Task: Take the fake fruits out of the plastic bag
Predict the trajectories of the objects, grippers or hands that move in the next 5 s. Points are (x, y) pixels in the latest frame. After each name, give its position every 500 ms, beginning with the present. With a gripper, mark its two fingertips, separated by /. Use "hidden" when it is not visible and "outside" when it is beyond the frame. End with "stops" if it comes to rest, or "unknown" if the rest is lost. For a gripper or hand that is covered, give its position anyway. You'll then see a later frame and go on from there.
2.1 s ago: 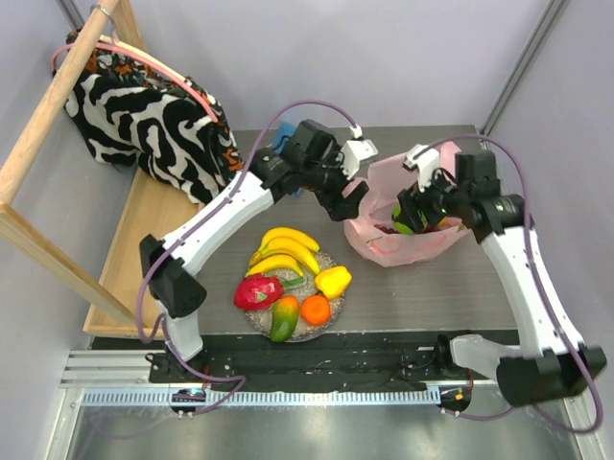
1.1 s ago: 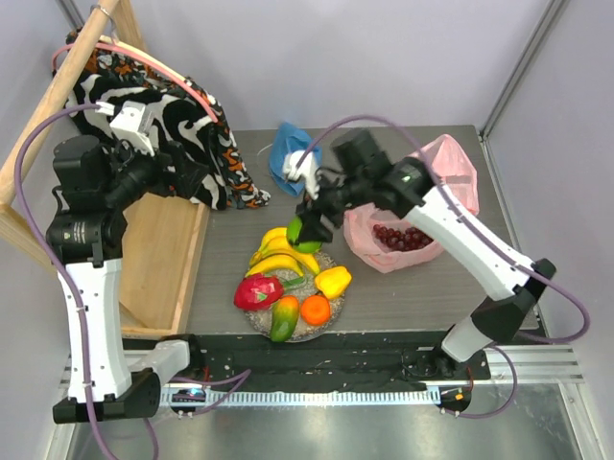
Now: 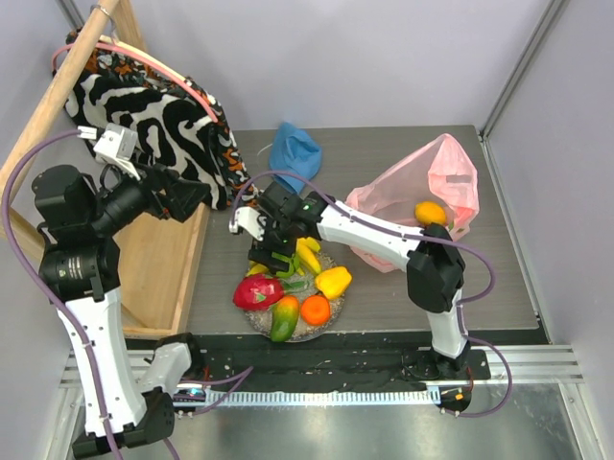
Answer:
pink plastic bag: (414, 207) (411, 209) (408, 209) (407, 209) (396, 187) (392, 193) (393, 203) (391, 213) (381, 206) (365, 199) (353, 197)
yellow-orange lemon: (430, 214) (430, 214) (430, 214) hidden hidden hidden hidden (389, 198) (383, 194) (372, 185) (364, 178)
bunch of dark red grapes: hidden (405, 236) (405, 236) (405, 236) hidden hidden hidden (366, 211) (368, 210) (366, 206) (363, 201)
robot's left gripper: (179, 171)/(209, 182) (227, 160)/(247, 171) (321, 207)/(333, 223) (365, 216)/(365, 216) (361, 121)/(361, 121) (340, 231)/(340, 232) (350, 215)/(350, 215) (343, 210)/(343, 210) (352, 203)/(353, 204) stops
robot's right gripper: (273, 269)/(277, 241) (313, 199)/(337, 167) (402, 208)/(436, 197) (400, 222)/(430, 209) (420, 130)/(453, 124) (412, 244)/(441, 236) (405, 223)/(434, 216) (409, 240)/(437, 232) (388, 197)/(414, 196) (367, 189)/(394, 190) (352, 180)/(373, 180)

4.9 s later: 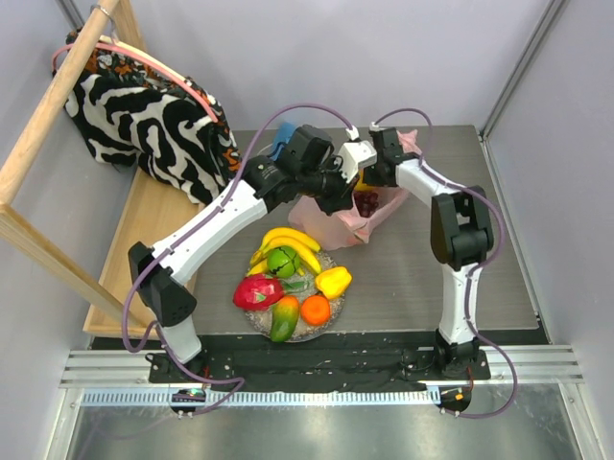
pink plastic bag: (353, 197) (352, 194) (351, 192) (349, 188) (343, 186) (347, 177) (349, 171) (352, 170) (362, 168) (367, 167) (368, 167)
yellow-orange lemon: (364, 180) (364, 172) (364, 172) hidden hidden hidden (377, 178) (346, 232) (327, 249) (322, 253) (325, 257)
bunch of dark red grapes: (364, 202) (363, 198) (363, 199) (363, 199) hidden (359, 189) hidden hidden hidden hidden hidden
robot's left gripper: (353, 206)/(353, 207) (353, 209)/(354, 209) (352, 211)/(352, 212) (351, 215)/(351, 215) (351, 215)/(351, 215) (347, 199)/(348, 200) (335, 176)/(335, 177) (311, 169)/(332, 193) (237, 152)/(267, 172) (230, 168)/(257, 184) (232, 169)/(258, 184)
robot's right gripper: (352, 183)/(379, 184) (369, 173)/(374, 173) (366, 171)/(383, 170) (349, 173)/(373, 172) (346, 164)/(360, 161) (358, 164)/(375, 158) (374, 193)/(391, 183) (352, 252)/(361, 233) (326, 265)/(331, 246) (329, 253)/(336, 235) (336, 265)/(342, 247)

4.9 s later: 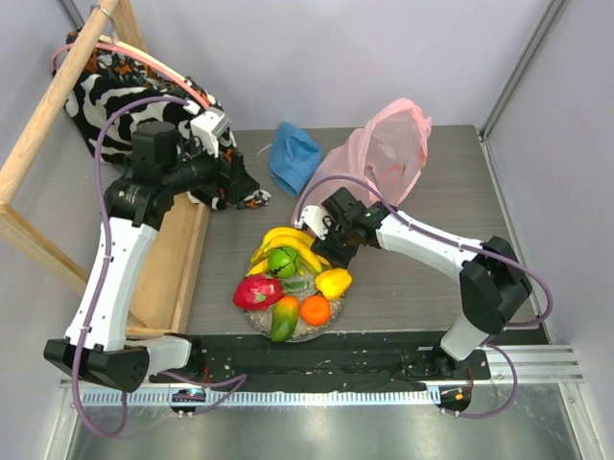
pink plastic bag: (367, 167) (368, 167) (369, 168) (369, 168) (369, 168) (368, 170) (365, 183) (369, 185) (371, 181) (401, 155) (432, 152)
yellow bell pepper: (333, 283) (334, 287) (335, 291) stops
robot's left gripper: (232, 169)/(258, 184) (234, 170)/(259, 183) (235, 168)/(261, 182) (235, 169)/(260, 182) (238, 168)/(263, 181) (243, 165)/(267, 177) (322, 185)/(337, 207) (377, 212)/(389, 236) (413, 196)/(414, 197) (382, 146)/(382, 146) (370, 226)/(370, 226)
robot's right gripper: (334, 263)/(341, 245) (336, 266)/(342, 248) (338, 275)/(345, 258) (333, 275)/(341, 259) (332, 279)/(342, 257) (336, 256)/(346, 237) (378, 168)/(399, 150) (427, 156)/(459, 148) (428, 130)/(444, 126) (498, 64)/(498, 64) (474, 180)/(474, 180)

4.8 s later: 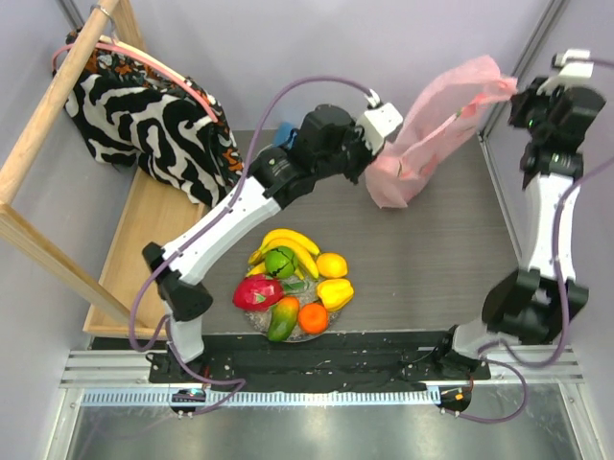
pink plastic bag: (432, 132) (433, 172) (438, 196) (446, 198) (441, 216) (438, 224) (434, 221) (434, 219) (428, 204) (416, 195) (406, 199)
bunch of dark red grapes: hidden hidden hidden hidden (416, 228) (417, 229) (420, 227) (422, 225) (421, 190) (418, 168) (395, 175)
robot's left gripper: (377, 158)/(378, 159) (360, 235)/(361, 235) (369, 208)/(369, 209) (367, 205)/(367, 205) (368, 207)/(368, 207) (348, 234)/(348, 234) (354, 226)/(355, 226) (359, 217)/(360, 217) (354, 168)/(355, 169) (329, 140)/(354, 162) (279, 112)/(315, 137)
robot's right gripper: (514, 97)/(514, 97) (459, 200)/(477, 197) (426, 164)/(442, 150) (416, 193)/(417, 192) (421, 260)/(421, 260) (420, 239)/(440, 235) (432, 221)/(454, 217) (435, 217)/(436, 216) (430, 177)/(432, 177) (428, 144)/(430, 143) (413, 140)/(415, 139)

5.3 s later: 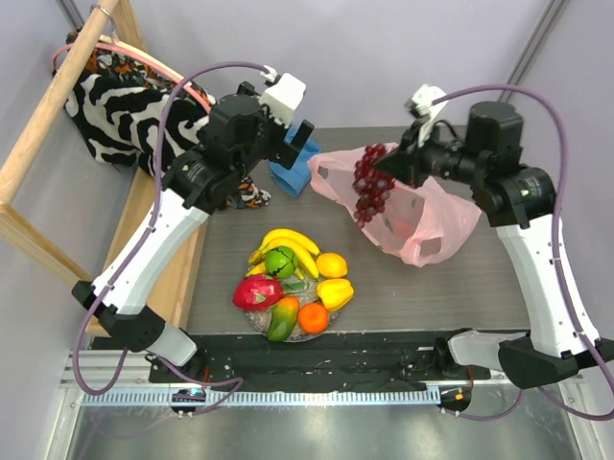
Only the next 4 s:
pink plastic bag: (401, 201) (393, 215) (386, 230) (387, 234) (387, 234) (393, 228) (401, 220) (405, 208) (407, 201)
bunch of dark red grapes: (372, 184) (321, 253) (293, 275) (306, 282) stops
robot's left gripper: (259, 114)/(297, 138) (227, 114)/(265, 135) (220, 127)/(258, 147) (222, 128)/(260, 147) (226, 129)/(263, 148) (233, 132)/(269, 151) (235, 141)/(269, 161) (234, 171)/(265, 190) (204, 218)/(236, 219)
robot's right gripper: (376, 163)/(378, 161) (316, 242)/(316, 239) (290, 265)/(290, 263) (304, 273)/(305, 271) (309, 272)/(316, 253) (359, 263)/(366, 252) (399, 209)/(405, 204) (390, 179)/(419, 164) (412, 210)/(448, 207)

